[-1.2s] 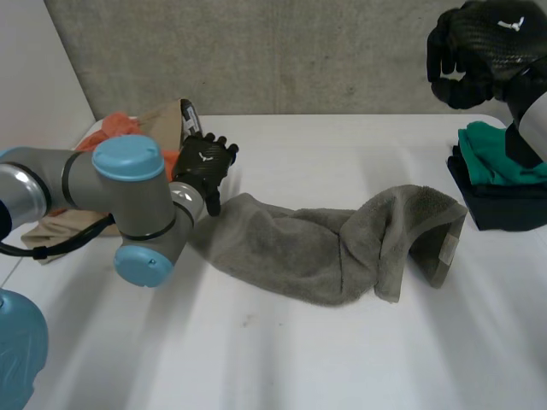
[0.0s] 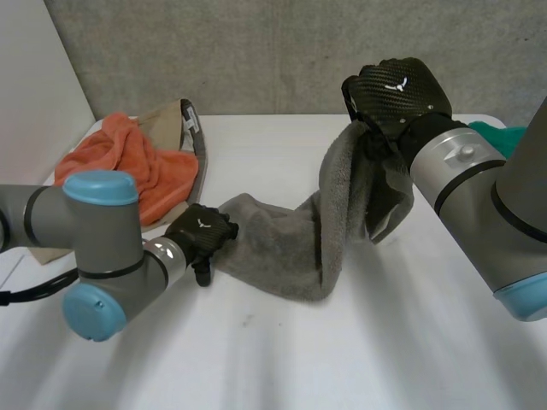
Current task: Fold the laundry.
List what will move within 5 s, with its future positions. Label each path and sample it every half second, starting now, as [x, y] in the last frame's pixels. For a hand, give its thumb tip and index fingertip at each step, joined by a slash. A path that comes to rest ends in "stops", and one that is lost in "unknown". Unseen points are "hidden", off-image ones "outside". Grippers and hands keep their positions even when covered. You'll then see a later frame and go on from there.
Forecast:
gray towel: [312, 222] [318, 231] [336, 219] [328, 220] [293, 241] [292, 240] [308, 173] [325, 65] [290, 189] [286, 195] [282, 195]
orange cloth: [120, 173] [120, 173] [120, 173] [120, 173] [120, 173] [120, 173] [120, 173] [120, 173] [120, 173] [118, 172] [97, 157]
khaki trousers: [124, 186] [124, 186] [124, 186] [124, 186] [124, 186] [124, 186] [124, 186] [124, 186] [124, 186] [123, 185] [108, 177]
left robot hand: [203, 283]/[234, 233] [212, 278]/[243, 233] [205, 216]/[220, 195] [174, 179]/[186, 157] [179, 201]/[191, 180] [178, 201]/[190, 181] [182, 209]/[193, 190] outside [157, 234]/[171, 202] [116, 204]/[137, 146] [90, 188]/[102, 160]
right robot hand: [371, 149]/[356, 120] [379, 167]/[365, 140] [417, 168]/[403, 143] [437, 177]/[419, 145] [408, 210]/[384, 162] [421, 225]/[399, 188] [410, 222]/[397, 207] outside [444, 209]/[431, 189] [464, 211]/[453, 190] [457, 216]/[446, 195]

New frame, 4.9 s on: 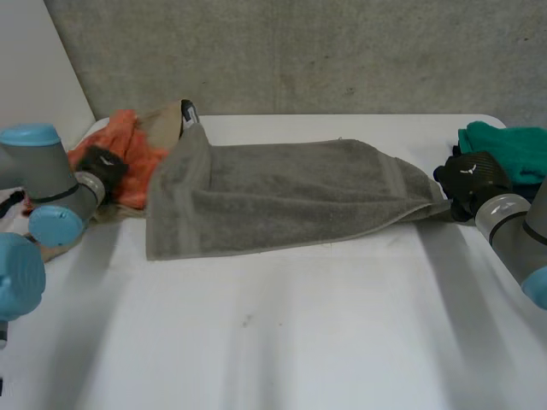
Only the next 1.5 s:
orange cloth: [111, 164] [57, 140] [69, 157] [44, 141]
khaki trousers: [118, 180] [80, 171] [82, 178] [74, 173]
left robot hand: [109, 201]/[126, 172] [46, 156]/[52, 127] [99, 184]/[118, 132] [72, 171]/[75, 145]
right robot hand: [458, 217]/[447, 196] [455, 212]/[445, 190] [456, 205]/[447, 183] [456, 204]/[448, 183]

